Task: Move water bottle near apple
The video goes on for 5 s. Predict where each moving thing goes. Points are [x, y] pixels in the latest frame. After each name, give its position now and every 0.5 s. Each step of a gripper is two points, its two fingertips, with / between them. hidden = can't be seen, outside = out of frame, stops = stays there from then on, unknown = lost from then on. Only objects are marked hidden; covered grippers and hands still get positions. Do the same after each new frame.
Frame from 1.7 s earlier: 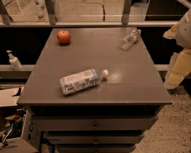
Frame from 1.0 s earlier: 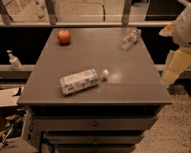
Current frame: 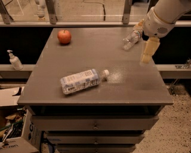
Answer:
robot gripper: [133, 29]/[143, 64] [126, 28]/[138, 59] [122, 24]/[137, 54] [121, 20]/[143, 48] [120, 18]/[143, 46] [118, 20]/[143, 47] [115, 22]/[144, 47] [114, 26]/[145, 47] [115, 27]/[146, 45] [116, 28]/[146, 44] [118, 31]/[147, 46]

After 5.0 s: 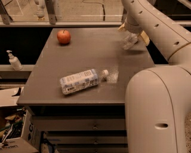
clear plastic water bottle: [131, 39] [131, 39] [128, 39] [124, 39] [120, 39] [107, 40] [95, 42] [86, 43] [82, 44] [80, 44] [81, 42]
robot gripper: [118, 31]/[147, 46] [122, 36]/[140, 45] [120, 38]/[134, 45] [116, 39]/[129, 46] [111, 40]/[123, 46] [99, 42]/[111, 47] [87, 44]/[99, 48] [77, 46]/[90, 49] [75, 47]/[88, 49] [73, 47]/[86, 49] [73, 46]/[86, 48]

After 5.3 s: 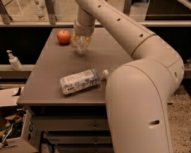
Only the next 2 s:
clear plastic water bottle: [82, 42] [81, 42] [78, 45] stops
robot gripper: [74, 45]/[87, 47] [71, 44]/[90, 46] [61, 42]/[98, 45] [64, 37]/[100, 44] [67, 32]/[103, 43]

